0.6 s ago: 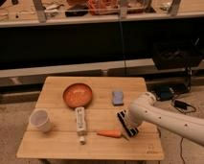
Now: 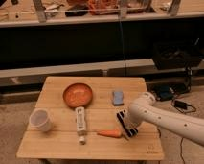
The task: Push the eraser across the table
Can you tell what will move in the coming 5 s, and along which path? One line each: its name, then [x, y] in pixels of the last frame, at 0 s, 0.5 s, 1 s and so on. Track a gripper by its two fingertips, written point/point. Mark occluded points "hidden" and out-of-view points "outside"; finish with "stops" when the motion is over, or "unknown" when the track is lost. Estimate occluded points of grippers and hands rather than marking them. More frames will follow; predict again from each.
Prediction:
black and white striped eraser: [127, 123] [126, 124] [126, 124] [125, 124] [124, 124] [123, 124] [123, 124] [123, 124] stops
robot's right gripper: [126, 128]/[125, 127] [125, 128]/[124, 127] [124, 128]/[123, 127] [124, 128]/[123, 127] [123, 128]/[122, 127] [122, 128]/[121, 127] [122, 128]/[121, 127] [121, 129]/[120, 127] [121, 129]/[120, 127] stops

